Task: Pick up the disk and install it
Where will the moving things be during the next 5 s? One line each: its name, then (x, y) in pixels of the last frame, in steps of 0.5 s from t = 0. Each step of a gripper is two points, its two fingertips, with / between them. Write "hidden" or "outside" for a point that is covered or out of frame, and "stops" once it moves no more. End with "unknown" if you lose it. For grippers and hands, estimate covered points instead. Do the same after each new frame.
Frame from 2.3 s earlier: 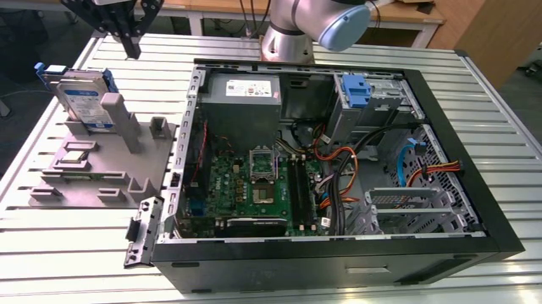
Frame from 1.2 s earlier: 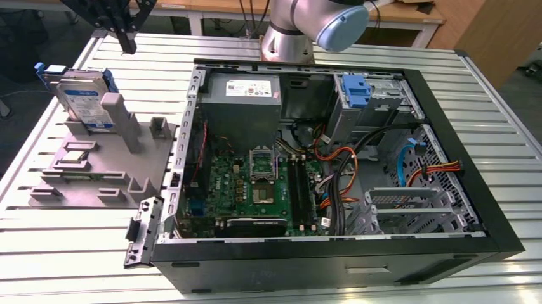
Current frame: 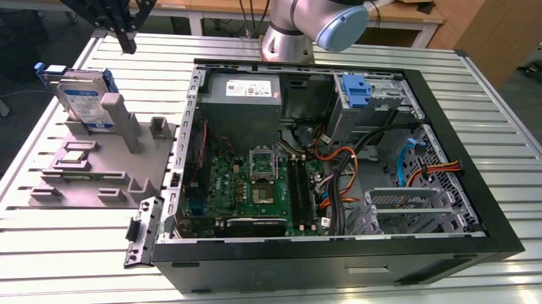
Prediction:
gripper: (133, 53)/(133, 53) (134, 52)/(134, 52) (132, 50)/(132, 50) (126, 47)/(126, 47) (118, 48)/(118, 48) (111, 48)/(111, 48) (105, 49)/(105, 49) (105, 49)/(105, 49) (105, 49)/(105, 49) (103, 48)/(103, 48) (95, 48)/(95, 48)

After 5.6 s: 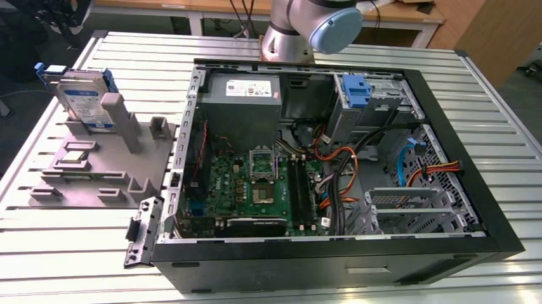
gripper: (81, 49)/(81, 49) (75, 51)/(74, 51) (65, 53)/(65, 53) (58, 54)/(58, 54) stops

